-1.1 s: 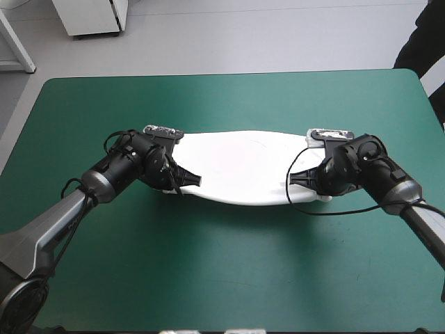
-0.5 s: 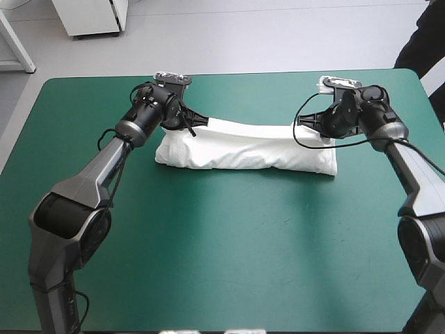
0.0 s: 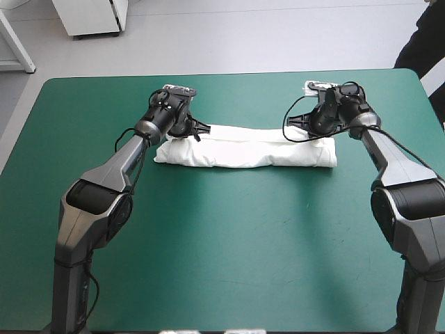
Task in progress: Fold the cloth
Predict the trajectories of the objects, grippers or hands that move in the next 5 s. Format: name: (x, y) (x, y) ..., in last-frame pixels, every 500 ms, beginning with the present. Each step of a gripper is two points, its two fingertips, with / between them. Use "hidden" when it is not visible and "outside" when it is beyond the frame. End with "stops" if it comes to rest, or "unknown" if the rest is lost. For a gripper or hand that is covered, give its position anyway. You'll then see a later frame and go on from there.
white cloth: (246, 146) (246, 146) (246, 146) (246, 146) (246, 146) (246, 146) (244, 146) (238, 140) (233, 139) (216, 141) (207, 143)
left gripper: (178, 136)/(183, 136) (171, 121)/(190, 123) (198, 121)/(214, 124) (233, 147)/(238, 148) (236, 151)/(241, 152) (236, 151)/(241, 152) (236, 151)/(241, 152) (236, 151)/(241, 152) (210, 150)/(214, 151) (159, 181)/(163, 184) (144, 197)/(148, 200)
right gripper: (313, 136)/(318, 136) (310, 123)/(329, 125) (336, 121)/(355, 125) (343, 119)/(361, 125) (327, 123)/(350, 130) (317, 145)/(337, 153) (310, 147)/(313, 150) (292, 123)/(294, 126) (280, 112)/(282, 116) (228, 125)/(231, 128) (212, 131)/(218, 134)

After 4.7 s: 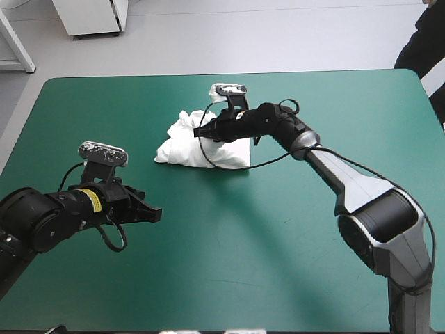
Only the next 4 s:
white cloth: (207, 143) (206, 143) (206, 144) (205, 145) (205, 145) (214, 145) (270, 155) (349, 180) (387, 197)
left gripper: (140, 198)/(144, 201) (146, 196)/(150, 200) (151, 195)/(156, 198) (155, 194)/(159, 198) (155, 194)/(159, 198) (157, 195)/(161, 198) (161, 197)/(164, 200) stops
right gripper: (202, 131)/(205, 135) (216, 131)/(225, 134) (231, 130)/(246, 132) (237, 138)/(254, 139) (234, 146)/(241, 150) (245, 148)/(248, 150) (304, 159)/(307, 162) (387, 194)/(389, 198) (428, 218)/(430, 221)

